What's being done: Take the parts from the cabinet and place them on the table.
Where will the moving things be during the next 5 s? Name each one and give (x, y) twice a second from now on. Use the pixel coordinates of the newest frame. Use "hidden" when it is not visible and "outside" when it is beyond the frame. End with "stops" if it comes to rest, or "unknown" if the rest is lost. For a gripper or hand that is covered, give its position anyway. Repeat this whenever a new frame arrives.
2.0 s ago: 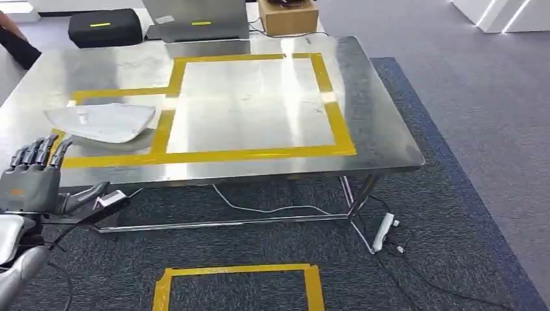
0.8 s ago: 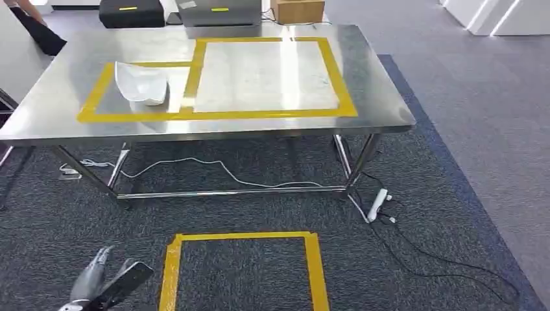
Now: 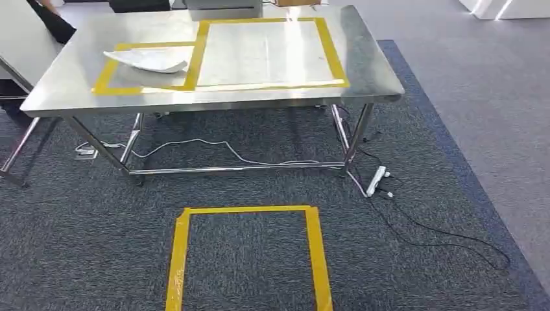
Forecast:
white curved plastic part: (148, 59) (162, 45) (160, 37) (172, 24) (177, 19) (181, 15) (176, 15) (217, 12) (269, 9) (326, 8) (407, 16)

